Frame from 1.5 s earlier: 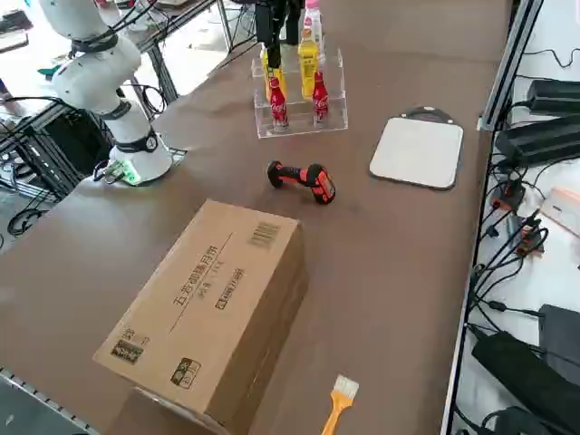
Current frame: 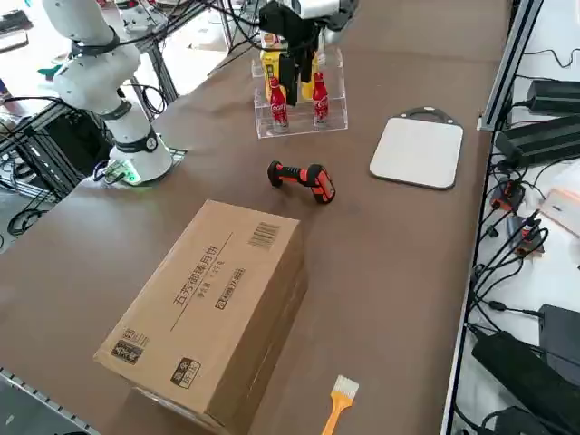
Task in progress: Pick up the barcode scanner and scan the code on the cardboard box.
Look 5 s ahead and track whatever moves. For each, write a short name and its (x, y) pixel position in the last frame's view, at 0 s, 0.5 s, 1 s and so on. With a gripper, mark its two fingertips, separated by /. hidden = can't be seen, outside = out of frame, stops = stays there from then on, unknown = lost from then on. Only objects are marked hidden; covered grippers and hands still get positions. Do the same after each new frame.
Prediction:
red and black barcode scanner: (304, 180) (304, 180) (304, 180) (304, 180) (304, 180) (304, 180) (305, 179) (300, 171) (288, 157) (276, 142) (257, 164)
black robot gripper: (291, 105)/(307, 82) (286, 135)/(301, 113) (281, 166)/(294, 144) (280, 179)/(292, 159) (279, 188)/(291, 169) (280, 186)/(289, 170) (281, 185)/(288, 171) (273, 177)/(279, 165) (257, 163)/(264, 150) (240, 150)/(248, 135) (221, 171)/(231, 155)

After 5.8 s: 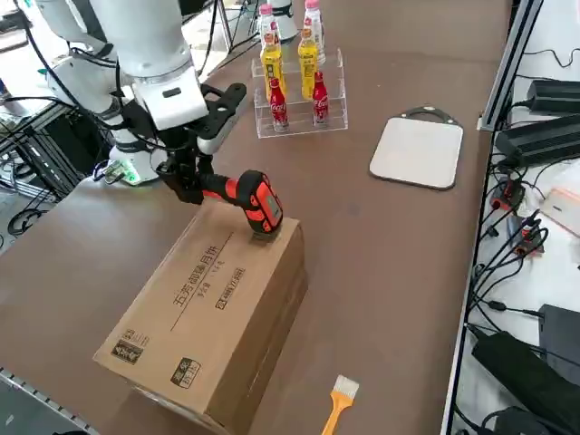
red and black barcode scanner: (227, 196) (222, 198) (219, 200) (227, 193) (256, 169) (314, 122) (327, 131) (325, 158) (322, 174) (320, 178) (319, 180)
black robot gripper: (193, 203)/(204, 185) (188, 206)/(199, 188) (184, 208)/(196, 190) (193, 202)/(203, 184) (221, 179)/(230, 163) (283, 131)/(290, 117) (299, 137)/(305, 125) (300, 162)/(306, 151) (298, 177)/(307, 164) (295, 181)/(308, 163) (293, 168)/(308, 147)

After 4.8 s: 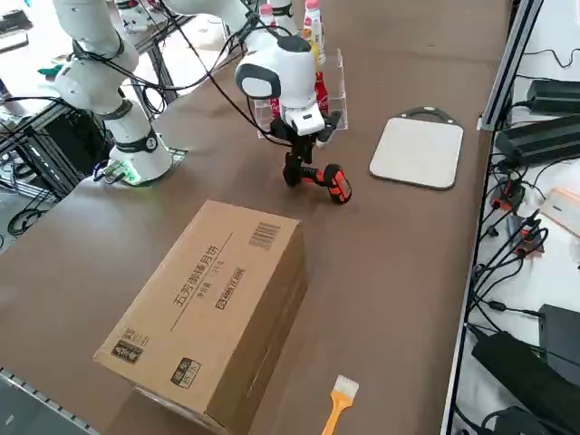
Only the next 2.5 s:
black robot gripper: (294, 183)/(308, 162) (293, 152)/(308, 131) (289, 117)/(307, 95) (280, 76)/(303, 53) (279, 71)/(303, 48) (279, 77)/(303, 54)

